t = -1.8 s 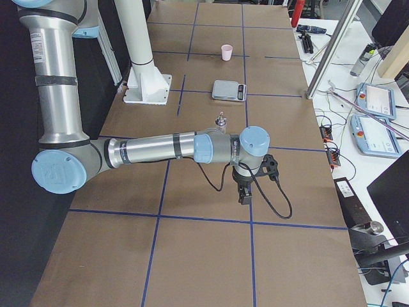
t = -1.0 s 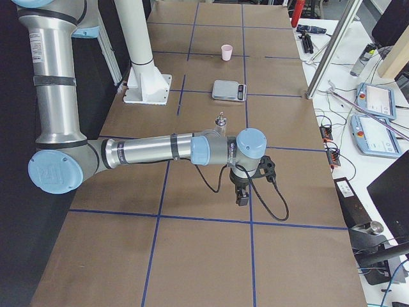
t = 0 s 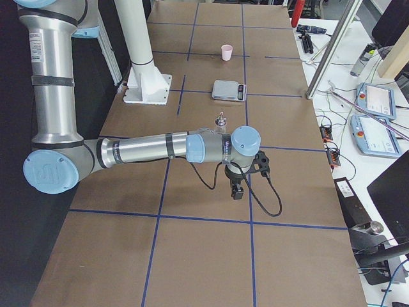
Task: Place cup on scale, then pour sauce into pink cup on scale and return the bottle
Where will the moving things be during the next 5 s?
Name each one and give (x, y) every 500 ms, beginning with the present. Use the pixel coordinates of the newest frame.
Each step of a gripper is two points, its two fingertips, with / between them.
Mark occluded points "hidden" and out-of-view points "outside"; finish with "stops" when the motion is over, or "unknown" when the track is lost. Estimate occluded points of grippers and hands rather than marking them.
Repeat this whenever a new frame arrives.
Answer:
pink cup: (227, 52) (227, 52) (227, 52) (227, 52) (227, 52) (227, 52) (226, 57) (225, 62) (224, 68) (227, 76) (227, 80)
robot's left gripper: (231, 1)/(228, 3) (230, 16)/(228, 19) (228, 33)/(226, 37) (228, 40)/(225, 45) (228, 43)/(226, 48) (228, 46)/(227, 50) (228, 49)/(228, 49) (229, 50)/(229, 50) (225, 65)/(225, 65) (228, 73)/(228, 73) (227, 76)/(227, 77)
robot's right gripper: (229, 173)/(234, 194) (227, 168)/(232, 189) (226, 168)/(232, 189) (226, 168)/(231, 189) (226, 168)/(231, 189) (226, 169)/(231, 190) (226, 168)/(231, 189) (226, 168)/(232, 189) stops

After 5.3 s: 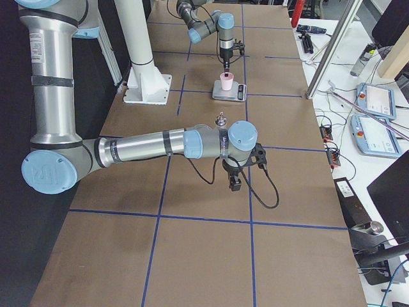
robot's left gripper: (227, 77)/(227, 77) (227, 75)/(227, 78) (225, 59)/(225, 62) (225, 55)/(224, 58) (225, 56)/(225, 59) (225, 56)/(225, 59) (225, 55)/(225, 59) (228, 52)/(227, 56) (236, 34)/(234, 39) (238, 20)/(235, 26) (239, 16)/(235, 22)
robot's right gripper: (226, 165)/(232, 186) (226, 165)/(232, 186) (227, 156)/(233, 176) (230, 130)/(235, 148) (219, 109)/(223, 127) (204, 107)/(209, 123) (202, 118)/(206, 132) (203, 121)/(205, 135) (207, 121)/(209, 135) (211, 123)/(212, 136) (213, 125)/(214, 138)

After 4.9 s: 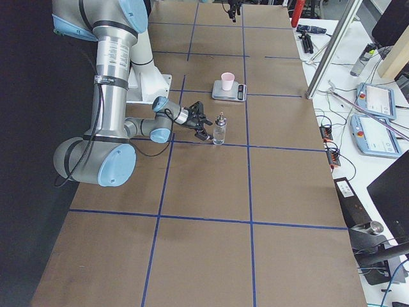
clear glass sauce bottle: (219, 130) (219, 130) (219, 130) (219, 130) (219, 130) (220, 130) (220, 130) (223, 124) (226, 115) (233, 100) (238, 90)
robot's right gripper: (212, 125)/(213, 138) (217, 126)/(217, 138) (218, 128)/(219, 140) (220, 130)/(221, 142) (222, 129)/(222, 141) (223, 128)/(224, 141) (225, 129)/(226, 139) (228, 125)/(229, 133) (231, 113)/(233, 120) (238, 98)/(240, 102) (241, 94)/(243, 99)

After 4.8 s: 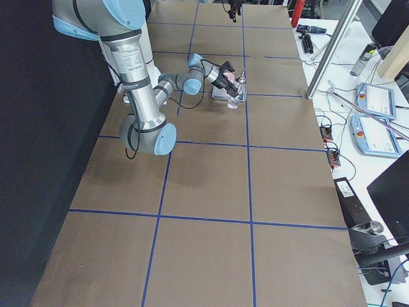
robot's right gripper: (240, 94)/(242, 99) (243, 92)/(245, 96) (242, 90)/(245, 92) (239, 92)/(243, 91) (236, 93)/(240, 88) (236, 94)/(240, 87) (236, 95)/(241, 86) (238, 93)/(242, 84) stops

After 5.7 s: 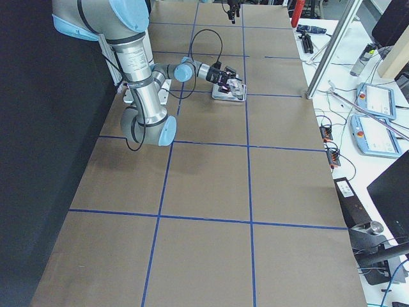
clear glass sauce bottle: (235, 88) (232, 91) (229, 94) (226, 97) (226, 105) (226, 112) (226, 119) (226, 125) (226, 128) stops
robot's right gripper: (239, 91)/(243, 81) (236, 92)/(240, 84) (234, 92)/(237, 89) (232, 98)/(234, 101) (231, 108)/(231, 115) (232, 113)/(230, 122) (232, 122)/(231, 131) (233, 126)/(231, 135) (232, 128)/(231, 137) stops

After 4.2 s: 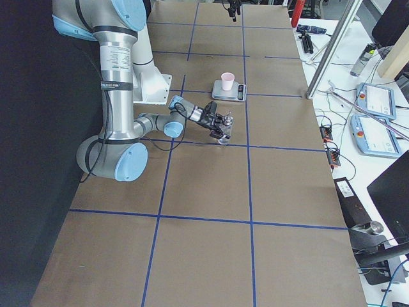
robot's right gripper: (232, 129)/(230, 138) (232, 129)/(230, 138) (231, 130)/(230, 139) (230, 128)/(228, 140) (229, 128)/(227, 141) (226, 128)/(224, 141) (222, 124)/(220, 138) (213, 125)/(212, 138) (202, 135)/(201, 149) (198, 148)/(199, 163) (215, 170)/(217, 188)

